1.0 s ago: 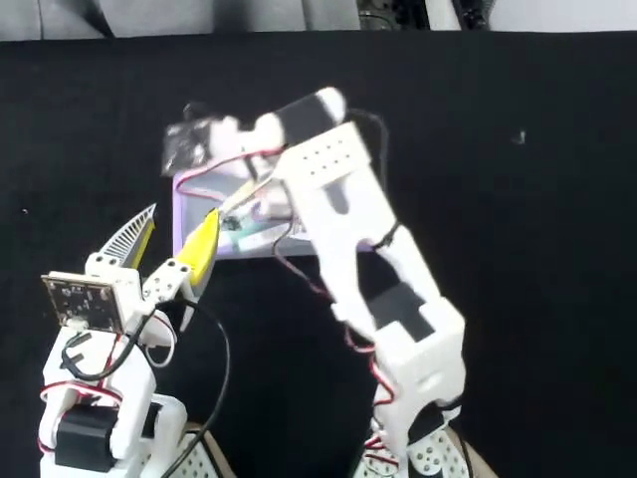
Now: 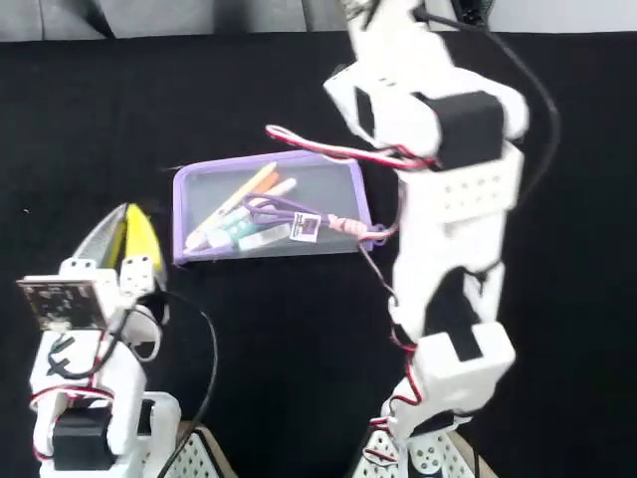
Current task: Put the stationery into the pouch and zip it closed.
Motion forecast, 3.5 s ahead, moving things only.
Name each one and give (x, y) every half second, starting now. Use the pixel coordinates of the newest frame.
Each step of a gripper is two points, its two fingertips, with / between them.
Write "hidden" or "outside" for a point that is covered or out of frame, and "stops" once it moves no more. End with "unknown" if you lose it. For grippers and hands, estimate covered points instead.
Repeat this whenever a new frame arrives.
left gripper: (126, 204)/(132, 204) (108, 257)/(114, 257) (117, 280)/(123, 279) (126, 294)/(131, 293) (130, 309)/(135, 309) (118, 314)/(123, 313) (103, 316)/(108, 315) (108, 315)/(113, 314)
right gripper: (339, 68)/(349, 66) (375, 132)/(386, 130) (387, 207)/(396, 205) (376, 255)/(383, 253) (399, 291)/(406, 290) (404, 307)/(411, 306) stops

